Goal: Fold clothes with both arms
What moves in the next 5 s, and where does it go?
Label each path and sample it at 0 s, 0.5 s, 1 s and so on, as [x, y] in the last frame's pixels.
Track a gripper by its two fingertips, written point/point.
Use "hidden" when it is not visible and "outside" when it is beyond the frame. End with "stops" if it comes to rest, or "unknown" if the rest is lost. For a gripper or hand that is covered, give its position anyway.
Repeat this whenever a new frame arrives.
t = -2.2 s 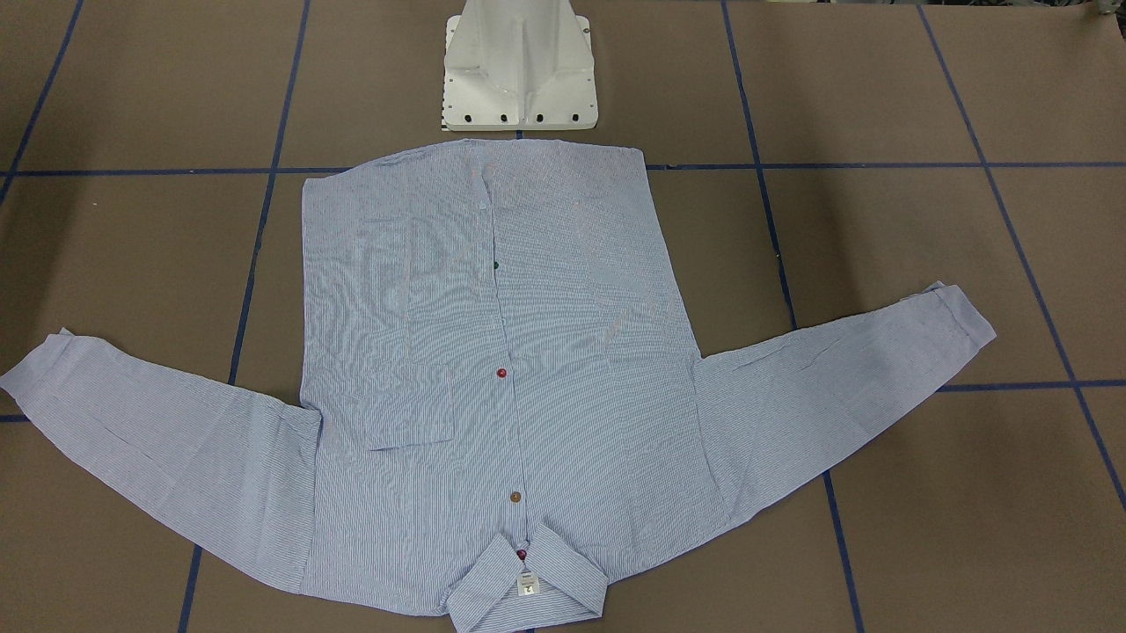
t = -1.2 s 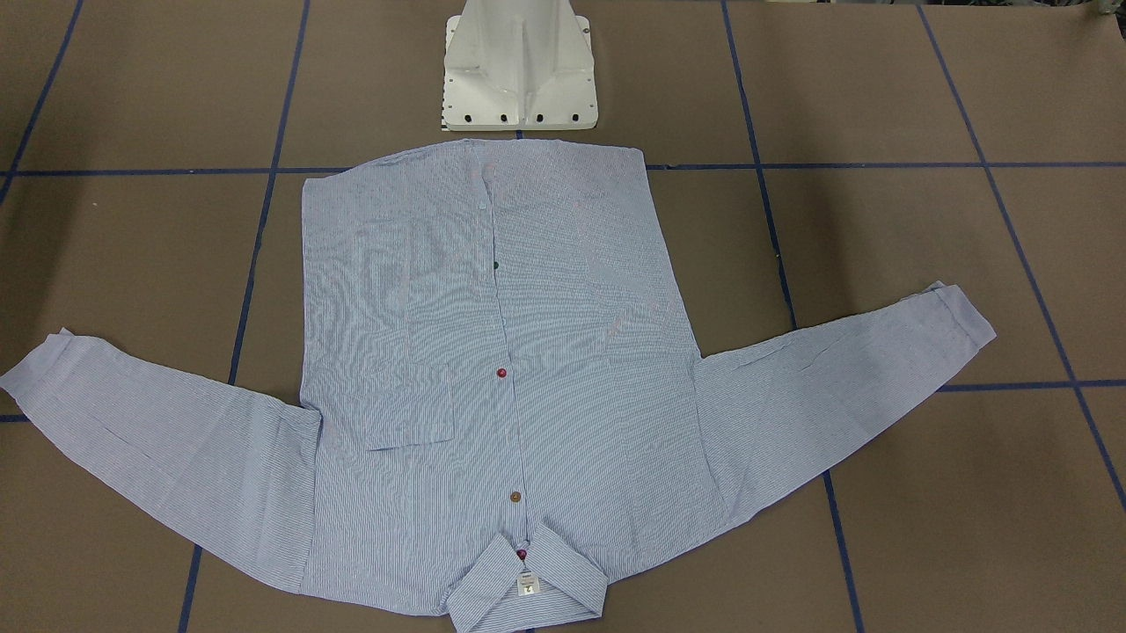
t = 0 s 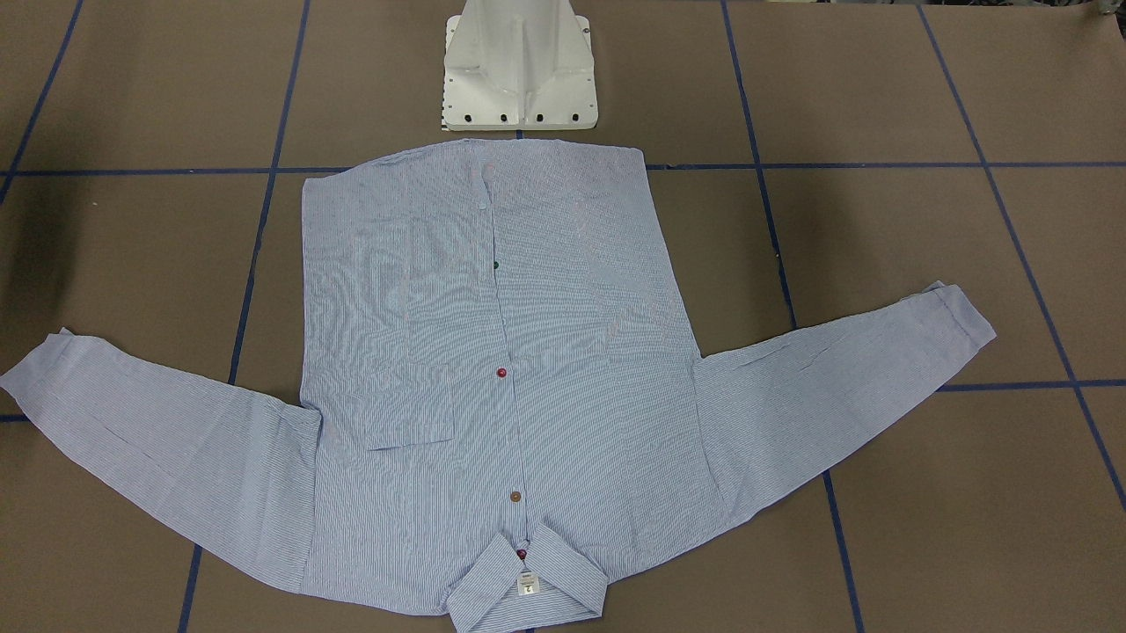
robot's right gripper: outside [21, 361]/outside [31, 372]/outside [31, 383]/outside [34, 388]/outside [34, 383]/outside [32, 382]/outside [22, 386]/[9, 389] [25, 384]/[13, 388] [26, 384]/[25, 385] [37, 379]/[36, 380]

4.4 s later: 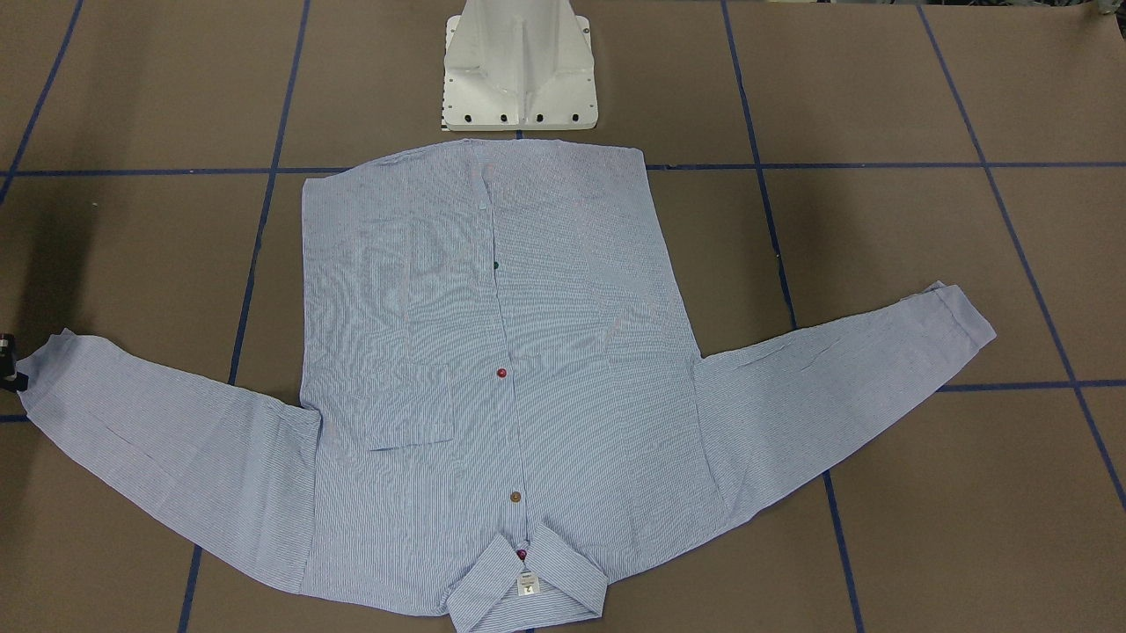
light blue striped shirt: [498, 390] [500, 390] [503, 390] [519, 389] [534, 388] [538, 387] [543, 385] stops
robot's left gripper: outside outside outside outside outside outside outside outside outside outside outside/[1084, 291]
robot's right gripper: [24, 384]/[23, 385] [33, 381]/[32, 382] [73, 378]/[72, 378] [221, 377]/[220, 378] [376, 382]/[375, 383] [513, 383]/[511, 383] [544, 401]/[543, 401] [601, 409]/[600, 409] [644, 404]/[612, 411] [659, 384]/[587, 399] [555, 367]/[480, 376]

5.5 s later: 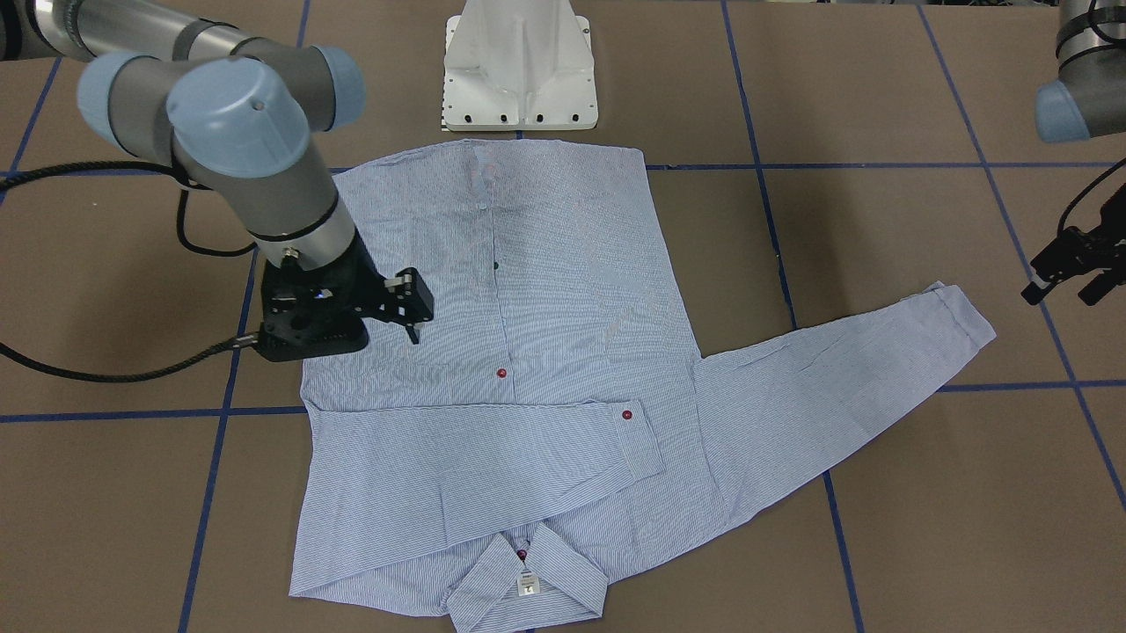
robot's left gripper: [1070, 301]/[1019, 302] [1023, 296]/[980, 307] [993, 295]/[957, 305] [981, 296]/[954, 304] [987, 299]/[963, 307] [985, 302]/[963, 310] [984, 305]/[964, 312] [972, 306]/[955, 313] stops
robot's right gripper: [391, 330]/[312, 340] [299, 281]/[214, 294] [292, 274]/[207, 288] stops

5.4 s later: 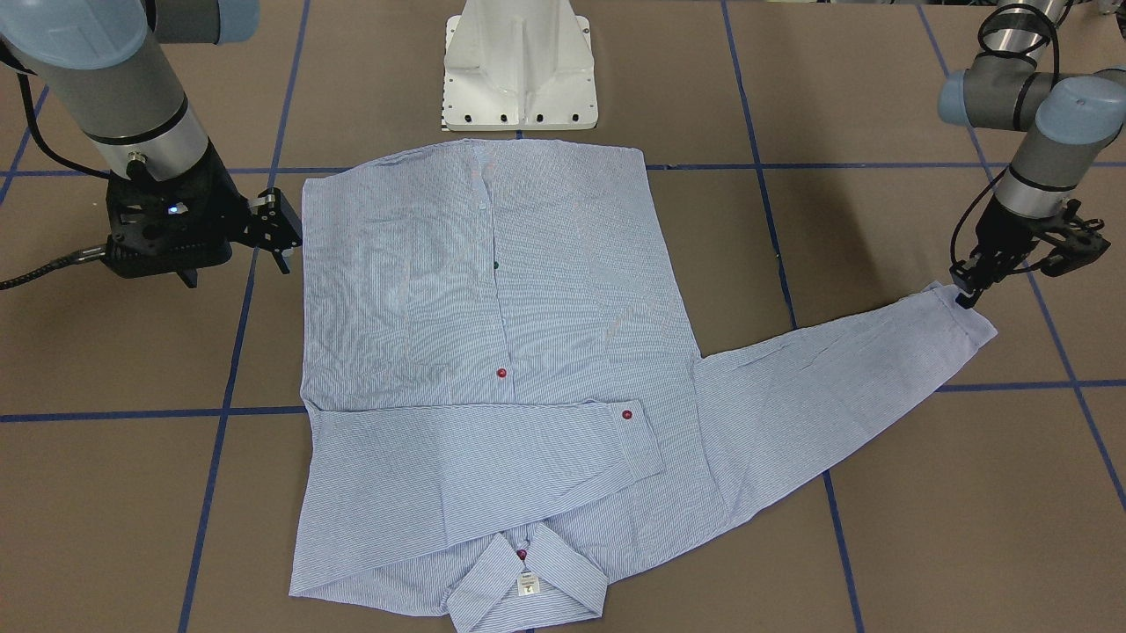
light blue striped shirt: [547, 383] [546, 382] [533, 382] [520, 382] [508, 381] stops
robot's left gripper: [962, 306]/[961, 306] [937, 297]/[936, 297] [867, 315]/[867, 315] [727, 315]/[726, 315] [573, 356]/[572, 356] [520, 373]/[520, 373] [491, 387]/[490, 387] [471, 408]/[470, 408] [441, 404]/[440, 404] [433, 408]/[432, 408] [422, 410]/[421, 410]
robot's right gripper: [284, 270]/[199, 282] [275, 268]/[191, 279] [260, 266]/[177, 275] [247, 263]/[164, 271] [239, 268]/[156, 275] [236, 269]/[153, 276] [236, 269]/[153, 276] [233, 269]/[149, 276] [228, 270]/[145, 276] stops

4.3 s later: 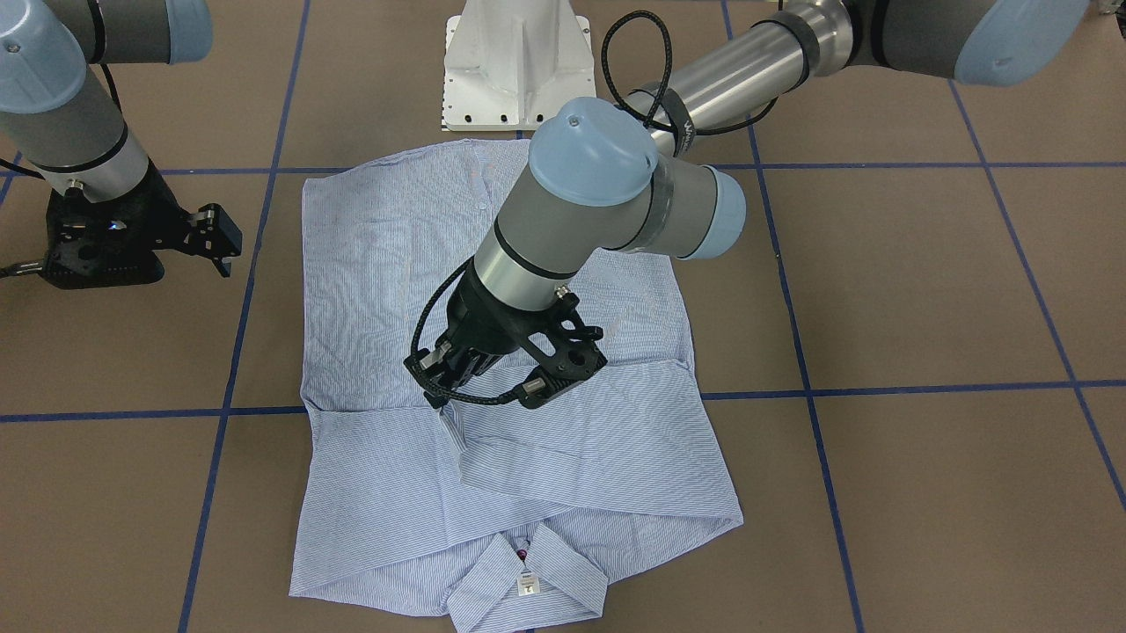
robot's left gripper: [435, 399]/[434, 400] [431, 412]/[430, 413] [417, 400]/[408, 403] [440, 376]/[383, 387] [529, 354]/[473, 363] [623, 281]/[566, 284] [640, 262]/[582, 264] stops
robot's right gripper: [225, 272]/[143, 277] [223, 274]/[140, 279] [221, 275]/[137, 280] [229, 266]/[147, 273] [285, 263]/[211, 270] [333, 238]/[268, 243] [340, 215]/[281, 219] [341, 199]/[284, 200] [336, 193]/[281, 192] [333, 194]/[281, 192] [330, 193]/[292, 192]

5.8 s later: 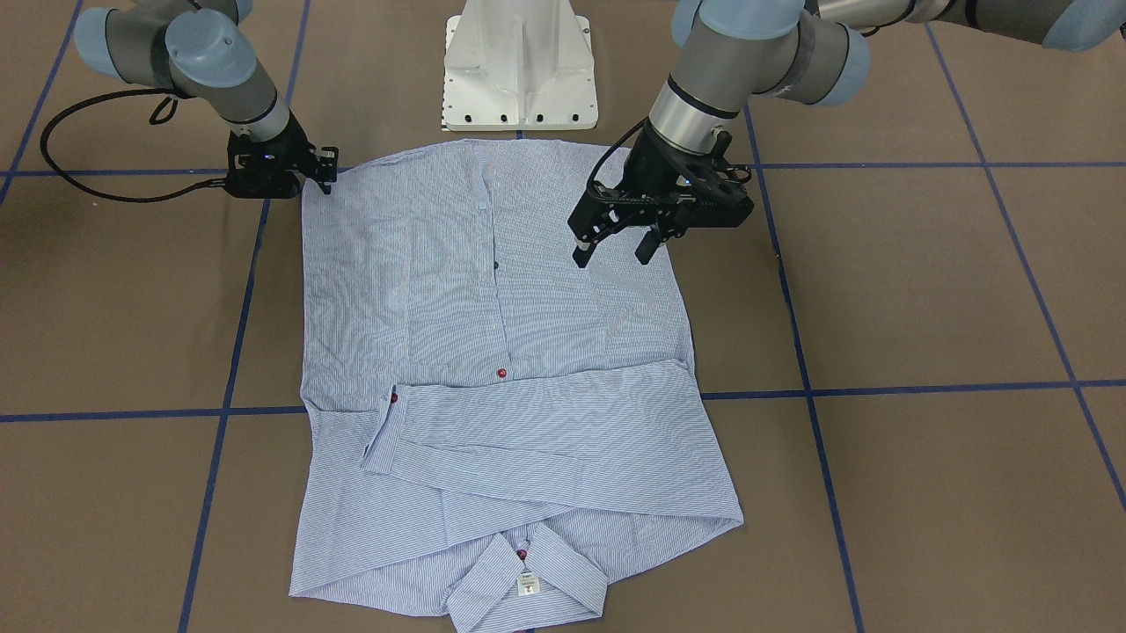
robot's left gripper: [638, 261]/[580, 263] [638, 261]/[580, 263] [637, 261]/[580, 262] [637, 261]/[579, 262] [638, 261]/[581, 263] [650, 238]/[596, 240] [649, 178]/[603, 185] [646, 152]/[602, 164] [648, 153]/[607, 166] [652, 159]/[611, 170] [653, 162]/[612, 170]
robot's right gripper: [329, 191]/[300, 191] [328, 191]/[299, 191] [326, 193]/[298, 192] [321, 192]/[307, 191] [321, 189]/[320, 189] [329, 186]/[327, 186] stops

